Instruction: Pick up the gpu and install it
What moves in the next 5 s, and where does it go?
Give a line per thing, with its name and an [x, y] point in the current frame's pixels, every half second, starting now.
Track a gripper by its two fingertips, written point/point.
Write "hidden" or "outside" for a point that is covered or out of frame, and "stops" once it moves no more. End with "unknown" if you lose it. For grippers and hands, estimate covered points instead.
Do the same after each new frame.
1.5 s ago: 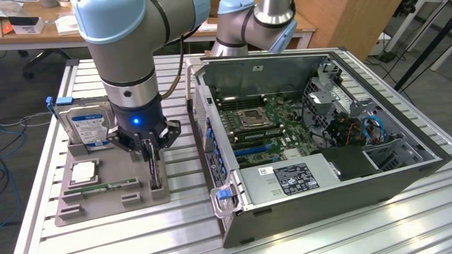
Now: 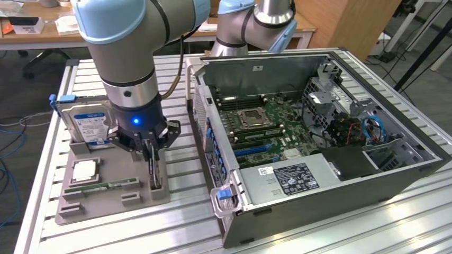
graphics card: [153, 161] [152, 159] [151, 155] [150, 149] [148, 140] [145, 129] [144, 122] [143, 116] [142, 110] [141, 104] [142, 101]
gripper: [157, 158]/[149, 159] [157, 158]/[149, 159] [156, 155]/[148, 156] [155, 149]/[147, 149] [154, 142]/[145, 142] [151, 124]/[141, 125] [149, 114]/[139, 114] [147, 105]/[137, 106] [146, 99]/[135, 100] [145, 93]/[134, 94] [145, 93]/[134, 94]

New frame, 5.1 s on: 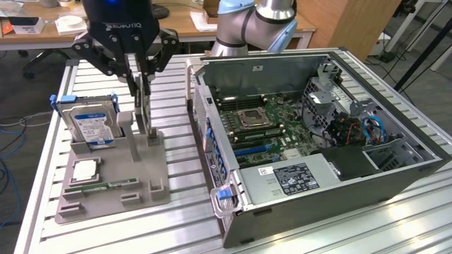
graphics card: [143, 101] [150, 99] [157, 97] [164, 95] [167, 93] [170, 91] [176, 89] [186, 87] [193, 87] [202, 86] [211, 85]
gripper: [146, 93]/[135, 93] [153, 92]/[142, 93] [160, 91]/[149, 92] [167, 90]/[157, 91] [171, 89]/[161, 90] [174, 86]/[163, 87] [176, 85]/[165, 85] [187, 83]/[177, 84] [194, 82]/[184, 83] [202, 81]/[192, 82] [211, 81]/[201, 81]

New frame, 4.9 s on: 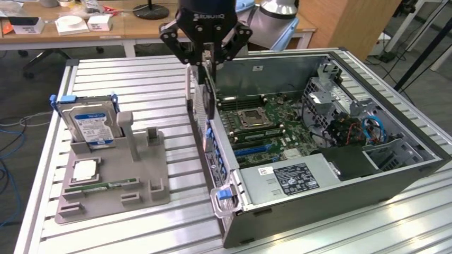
graphics card: [209, 85] [218, 84] [228, 83] [237, 82] [246, 81] [256, 80] [265, 79] [275, 78] [284, 77] [293, 76] [300, 75]
gripper: [209, 81]/[200, 82] [218, 80]/[208, 81] [227, 79]/[217, 80] [236, 78]/[227, 79] [246, 77]/[237, 78] [255, 76]/[247, 77] [266, 75]/[258, 76] [277, 74]/[269, 75] [287, 73]/[279, 74] [297, 72]/[290, 73] [306, 71]/[298, 72]

